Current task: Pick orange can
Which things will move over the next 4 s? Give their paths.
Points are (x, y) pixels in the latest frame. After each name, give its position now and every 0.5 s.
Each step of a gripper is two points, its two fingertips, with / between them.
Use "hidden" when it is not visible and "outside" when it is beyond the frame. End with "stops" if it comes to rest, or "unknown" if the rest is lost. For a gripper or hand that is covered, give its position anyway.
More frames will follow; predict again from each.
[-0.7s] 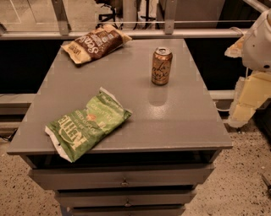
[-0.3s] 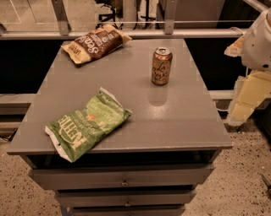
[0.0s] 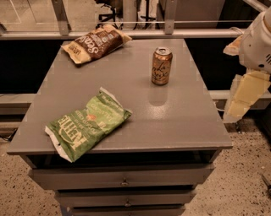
orange can: (161, 66) (161, 66) (161, 66) (161, 66) (161, 66) (161, 66) (159, 67) (158, 64) (163, 51)
robot gripper: (229, 121)/(224, 51) (208, 105)/(211, 47) (193, 94)/(201, 45) (181, 89)/(191, 45) (169, 86)/(180, 49) (157, 86)/(168, 51) (149, 80)/(158, 55) (145, 70)/(153, 55) (150, 58)/(157, 44)

